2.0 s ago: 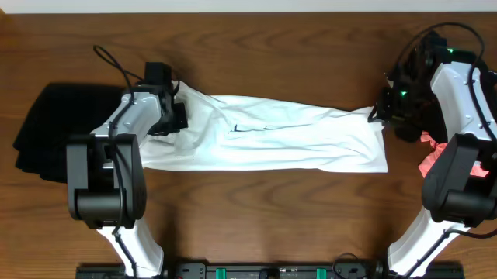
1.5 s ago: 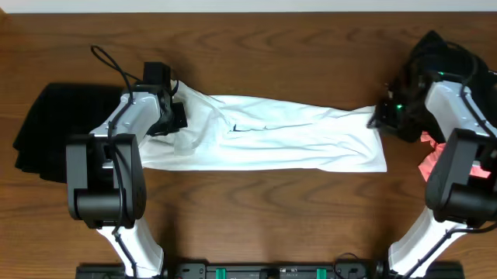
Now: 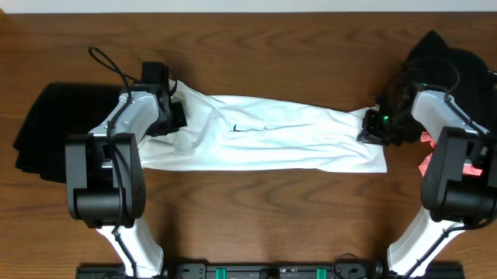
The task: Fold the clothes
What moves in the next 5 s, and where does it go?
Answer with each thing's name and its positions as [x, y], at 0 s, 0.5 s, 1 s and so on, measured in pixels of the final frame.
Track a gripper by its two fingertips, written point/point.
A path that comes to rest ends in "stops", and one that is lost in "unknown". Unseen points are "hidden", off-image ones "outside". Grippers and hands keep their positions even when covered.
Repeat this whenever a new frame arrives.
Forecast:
robot's left gripper: [172, 128]/[173, 127] [172, 129]/[173, 129] [172, 130]/[172, 130] [172, 130]/[172, 130] [164, 137]/[178, 134] [172, 113]/[192, 107] [169, 99]/[191, 94] [168, 98]/[190, 93] [168, 98]/[190, 93] [168, 98]/[190, 93] [164, 85]/[187, 81]
robot's right gripper: [359, 138]/[363, 140] [361, 110]/[373, 113] [365, 129]/[367, 130] [367, 139]/[369, 140] [370, 121]/[393, 132] [370, 128]/[390, 140] [364, 127]/[378, 137] [364, 134]/[370, 138] [368, 141]/[368, 141] [409, 122]/[409, 122] [406, 95]/[406, 95]

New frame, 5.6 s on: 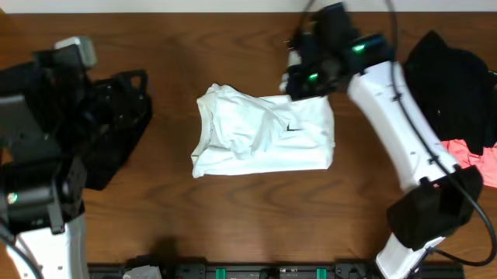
robot's left gripper: [114, 79]/[142, 73] [95, 91]/[126, 85] [106, 106]/[135, 99] [115, 105]/[141, 96] [115, 106]/[141, 97] [116, 107]/[141, 98] [118, 105]/[143, 96] [118, 108]/[143, 99] [145, 101]/[167, 98] [215, 110]/[216, 110] [226, 107]/[228, 107]
robot's right gripper: [287, 90]/[287, 90] [222, 123]/[235, 118] [234, 118]/[264, 109] [264, 119]/[264, 119] [233, 152]/[233, 152] [232, 153]/[232, 153] [217, 131]/[217, 131] [198, 178]/[198, 178] [266, 88]/[266, 88] [287, 129]/[287, 129] [291, 146]/[291, 146]

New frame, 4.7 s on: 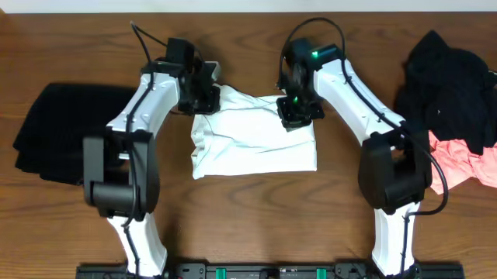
white t-shirt: [253, 133] [253, 131] [254, 133] [257, 134] [258, 134] [259, 134] [259, 134] [261, 135] [307, 125] [317, 121] [303, 119]
robot's left gripper: [219, 107]/[220, 107] [229, 108]/[230, 108] [186, 94]/[187, 94] [169, 85]/[176, 84] [223, 126]/[226, 126] [240, 146]/[244, 146] [242, 145]/[246, 146] [242, 146]/[246, 146] [243, 143]/[249, 143] [239, 111]/[247, 113] [235, 121]/[244, 122]
robot's right gripper: [288, 130]/[288, 130] [293, 155]/[293, 155] [296, 156]/[296, 156] [300, 149]/[300, 149] [311, 114]/[311, 114] [310, 119]/[325, 121] [298, 124]/[309, 125] [301, 136]/[301, 136] [360, 111]/[360, 111] [346, 111]/[346, 111] [311, 107]/[311, 107]

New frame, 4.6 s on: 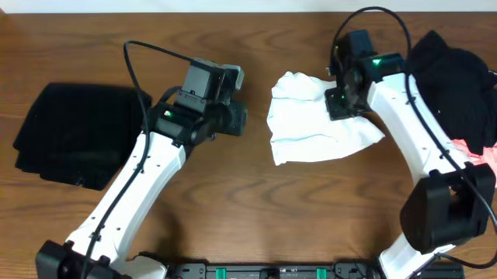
white t-shirt: [319, 120] [299, 119] [288, 119] [309, 122] [307, 122] [298, 119] [306, 127] [311, 132] stops
robot's left gripper: [239, 111]/[247, 113] [234, 123]/[243, 125] [245, 102]/[249, 103] [274, 127]/[276, 128] [288, 138]/[289, 138] [274, 145]/[275, 145] [257, 137]/[258, 137] [265, 131]/[267, 132] [279, 133]/[281, 134] [278, 138]/[280, 139] [278, 138]/[280, 139]
robot's right gripper: [342, 111]/[342, 111] [302, 110]/[302, 110] [317, 122]/[317, 122] [341, 115]/[341, 115] [328, 115]/[328, 115] [311, 111]/[311, 111] [334, 124]/[338, 124] [353, 121]/[387, 124] [346, 141]/[373, 156] [347, 129]/[366, 144] [343, 138]/[359, 151]

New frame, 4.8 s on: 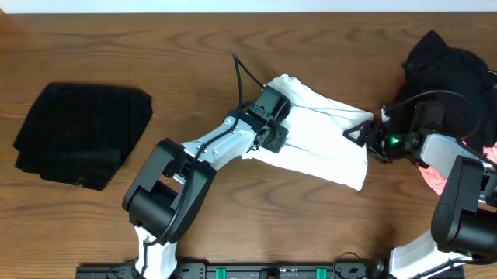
white t-shirt: [311, 133] [310, 133] [309, 133] [314, 134] [320, 136] [326, 137] [322, 137] [318, 138] stops
robot's left gripper: [278, 138]/[280, 139] [278, 138]/[280, 139] [278, 139]/[280, 140] [277, 147]/[279, 147] [240, 111]/[244, 111] [207, 104]/[212, 104] [195, 104]/[200, 104] [191, 105]/[197, 104] stops
robot's right gripper: [346, 136]/[359, 147] [345, 142]/[359, 153] [342, 146]/[346, 150] [366, 156]/[366, 156] [403, 120]/[403, 120] [342, 120]/[342, 120] [309, 139]/[309, 139] [299, 149]/[318, 136] [298, 142]/[310, 135] [326, 137]/[326, 137] [335, 126]/[335, 126]

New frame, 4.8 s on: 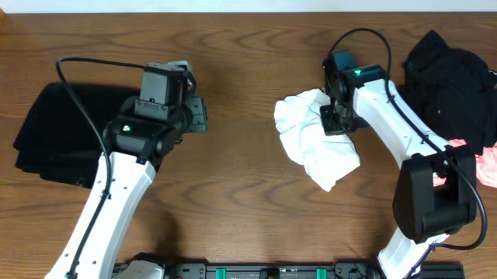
robot's left gripper: [191, 106]/[199, 105] [191, 106]/[199, 106] [201, 106]/[212, 106] [280, 111]/[289, 115] [309, 124]/[313, 127] [283, 121]/[286, 123] [285, 94]/[289, 95] [312, 111]/[316, 113] [293, 107]/[297, 109] [263, 84]/[270, 85] [308, 89]/[315, 92]
robot's right gripper: [339, 130]/[339, 130] [309, 110]/[309, 110] [301, 111]/[301, 111] [343, 128]/[343, 128] [330, 141]/[330, 141] [331, 169]/[331, 169] [333, 165]/[333, 165] [347, 150]/[347, 150] [339, 162]/[339, 162] [339, 164]/[339, 164] [347, 151]/[347, 151]

